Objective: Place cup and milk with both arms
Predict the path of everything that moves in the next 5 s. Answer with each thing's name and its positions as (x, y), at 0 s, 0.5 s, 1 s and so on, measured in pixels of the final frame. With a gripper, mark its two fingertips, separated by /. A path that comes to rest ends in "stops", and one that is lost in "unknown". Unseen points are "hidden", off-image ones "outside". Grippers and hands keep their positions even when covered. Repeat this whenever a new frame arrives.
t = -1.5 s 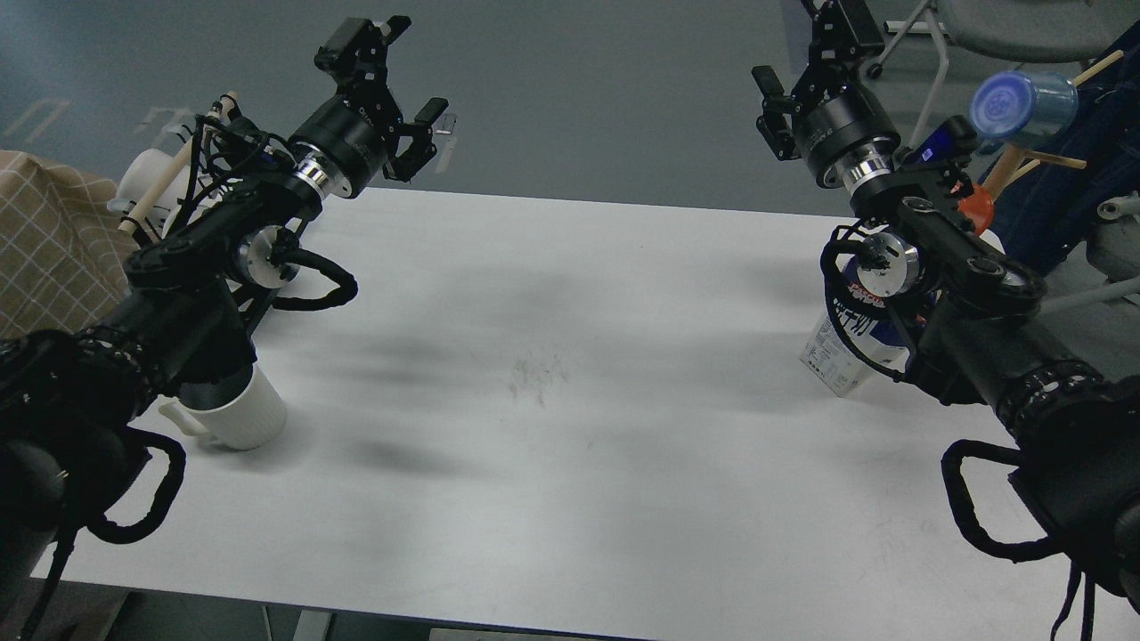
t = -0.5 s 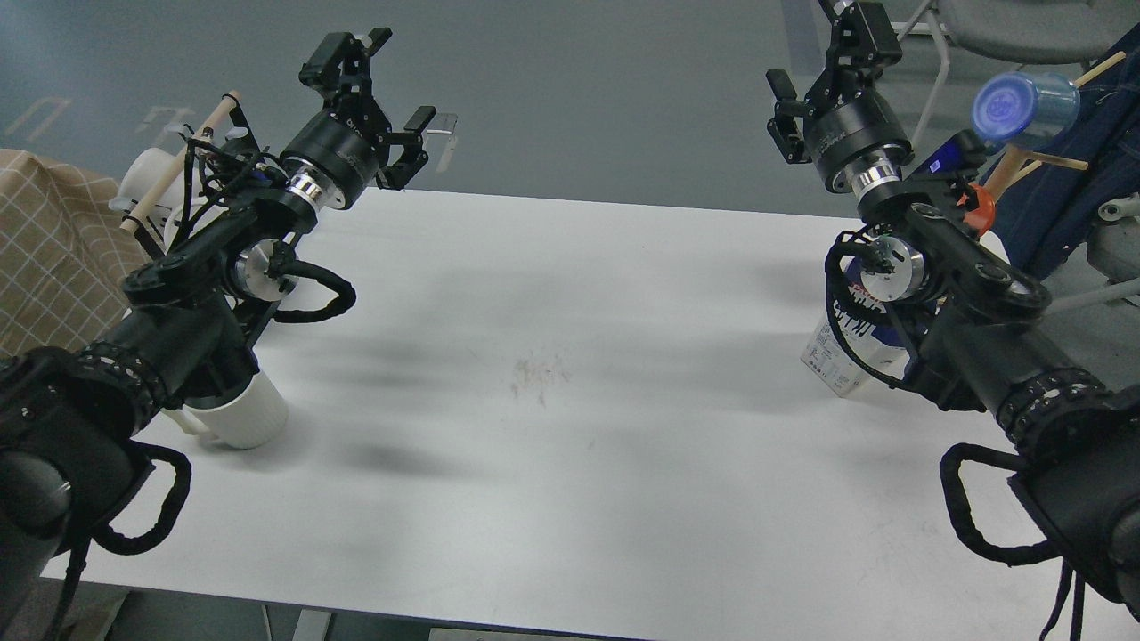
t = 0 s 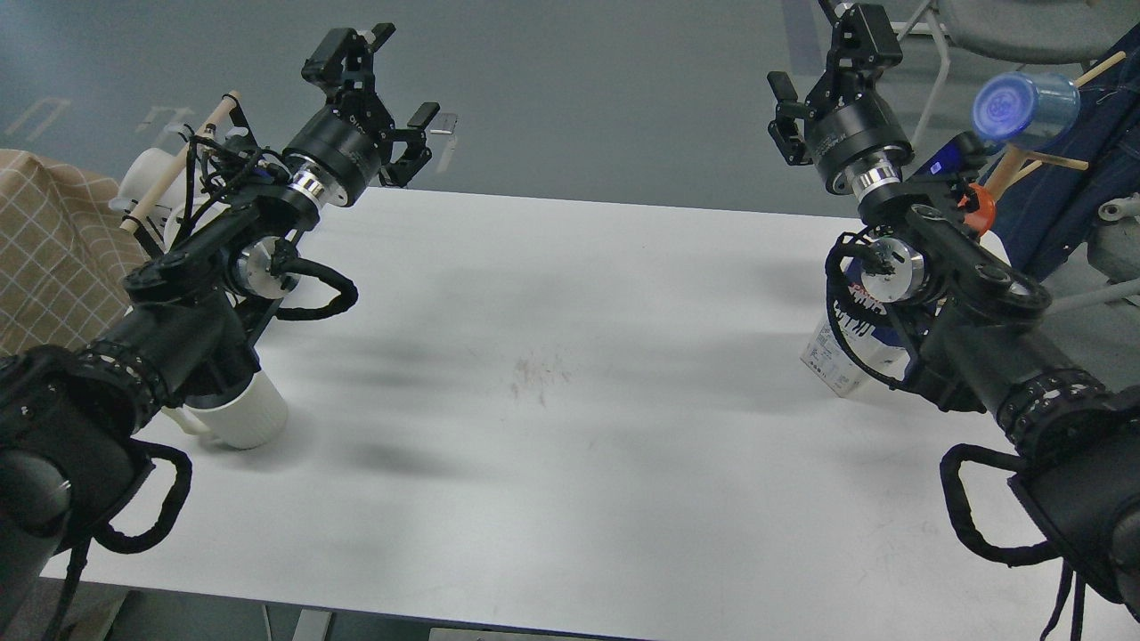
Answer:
white mug with dark interior: (230, 399) (230, 399) (230, 399) (230, 399) (230, 399) (230, 399) (230, 399) (230, 399) (268, 371) (373, 330) (514, 346)
robot's left gripper: (385, 31)/(428, 104) (385, 29)/(427, 102) (388, 27)/(428, 100) outside/(394, 74) (312, 201)/(263, 199) (228, 360)/(169, 333) (227, 374)/(176, 353) (206, 378)/(206, 378) (228, 354)/(228, 354) (363, 302)/(363, 302) (497, 309)/(497, 309)
robot's right gripper: outside/(773, 71) outside/(771, 71) outside/(769, 71) outside/(767, 73) (814, 1)/(765, 74) (812, 5)/(763, 77) (811, 7)/(762, 79) (809, 14)/(761, 86) (810, 17)/(762, 88) outside/(764, 63) outside

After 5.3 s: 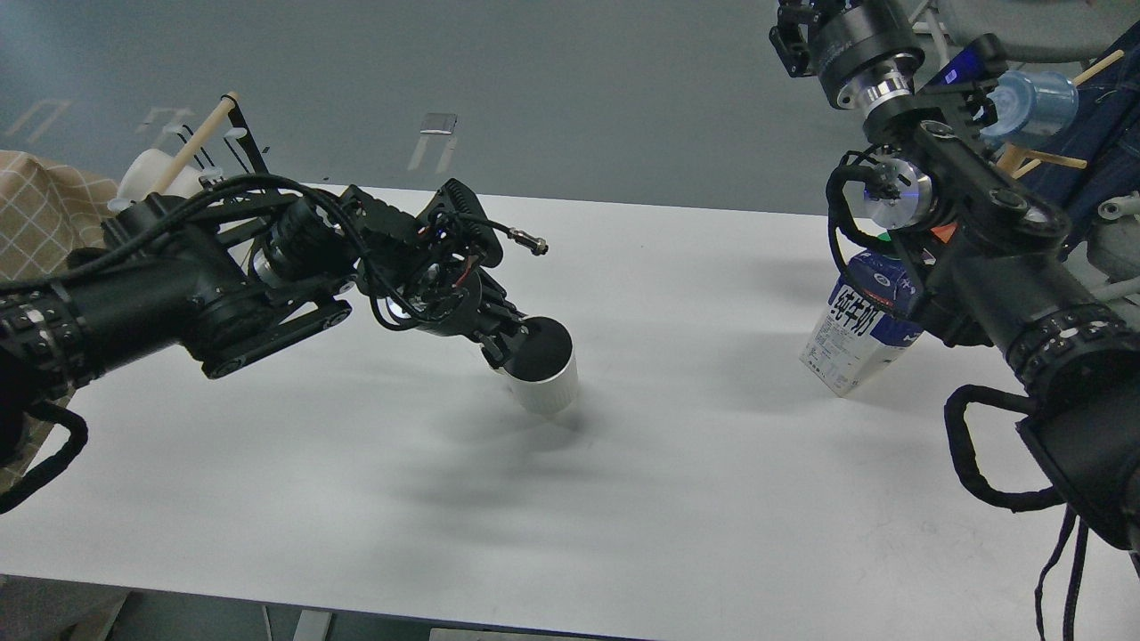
blue and white milk carton: (871, 317) (871, 317) (871, 317) (871, 317) (871, 317) (871, 317) (871, 317) (871, 317) (868, 318) (817, 276) (718, 277)
robot's left gripper: (531, 334)/(531, 334) (544, 340)/(544, 340) (549, 371)/(526, 317) (575, 259)/(540, 207) outside/(469, 36) outside outside outside outside/(442, 3) outside/(448, 13) outside/(449, 16)
robot's right gripper: outside outside outside outside outside (876, 46)/(931, 42) (970, 280)/(1036, 247) (912, 334)/(967, 303) (884, 314)/(884, 314) (867, 270)/(867, 270) (710, 276)/(710, 276)

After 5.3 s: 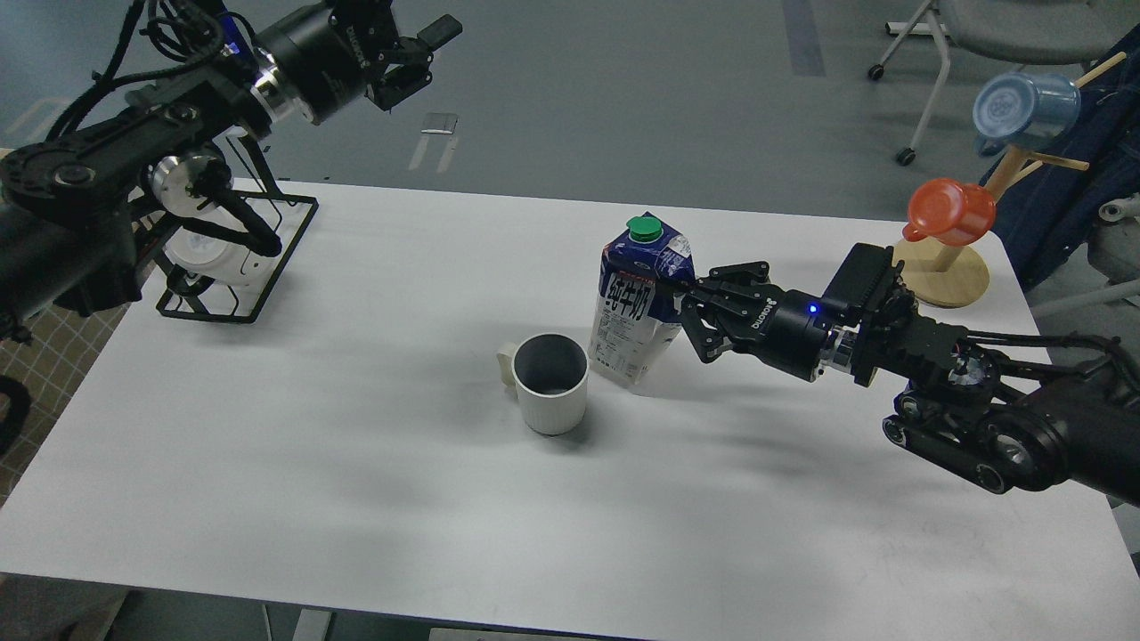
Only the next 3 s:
robot's left gripper: outside/(448, 20) outside/(448, 23) outside/(446, 28) outside/(445, 28) outside/(442, 21) outside/(450, 15) (416, 6)/(444, 83)
robot's right gripper: (661, 291)/(661, 291) (645, 312)/(660, 295) (647, 325)/(674, 294) (690, 333)/(718, 299) (843, 84)/(896, 63) outside outside/(774, 6)

